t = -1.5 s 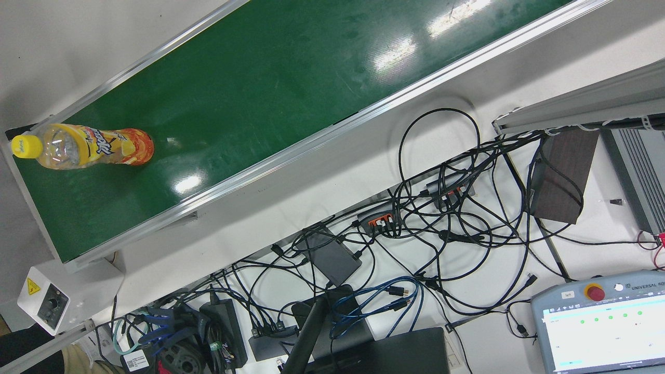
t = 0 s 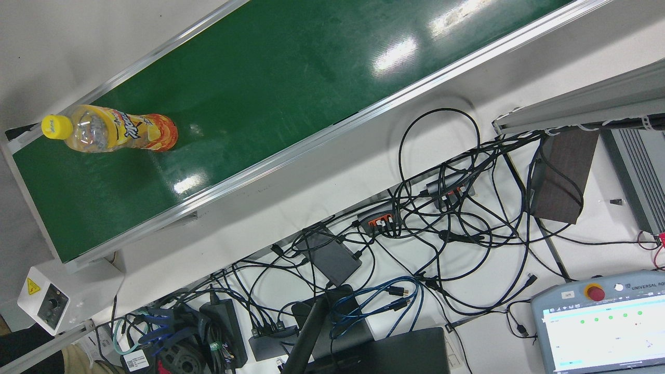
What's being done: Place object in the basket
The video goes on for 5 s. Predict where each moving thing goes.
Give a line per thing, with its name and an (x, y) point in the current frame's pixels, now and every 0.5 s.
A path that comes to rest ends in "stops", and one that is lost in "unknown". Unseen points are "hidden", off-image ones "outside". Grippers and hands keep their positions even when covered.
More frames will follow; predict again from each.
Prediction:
iced tea bottle with yellow cap: (111, 130) (121, 124) (130, 118) (139, 112) (149, 106) (159, 100) (170, 94) (180, 87) (191, 81) (202, 74) (213, 67)

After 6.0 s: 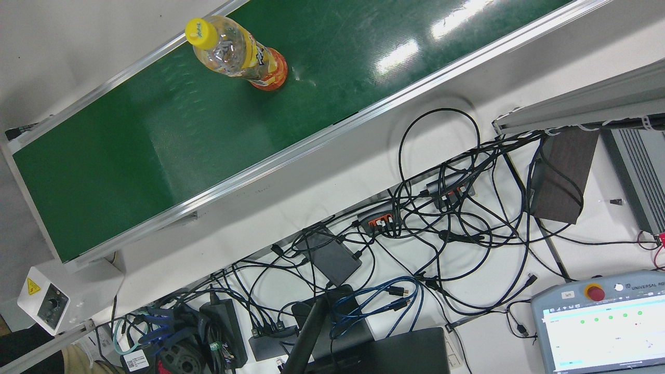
iced tea bottle with yellow cap: (235, 54) (248, 46) (260, 38) (273, 31) (287, 25) (300, 17) (314, 10) (327, 4) (341, 3) (354, 1) (368, 0)

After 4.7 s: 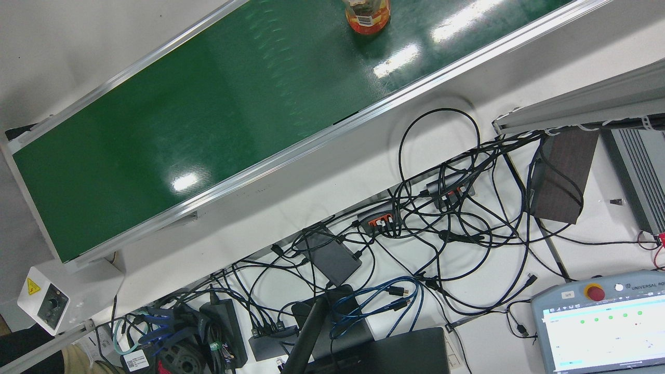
iced tea bottle with yellow cap: (359, 0) (373, 0) (387, 0) (401, 0) (414, 0) hidden hidden hidden hidden hidden hidden

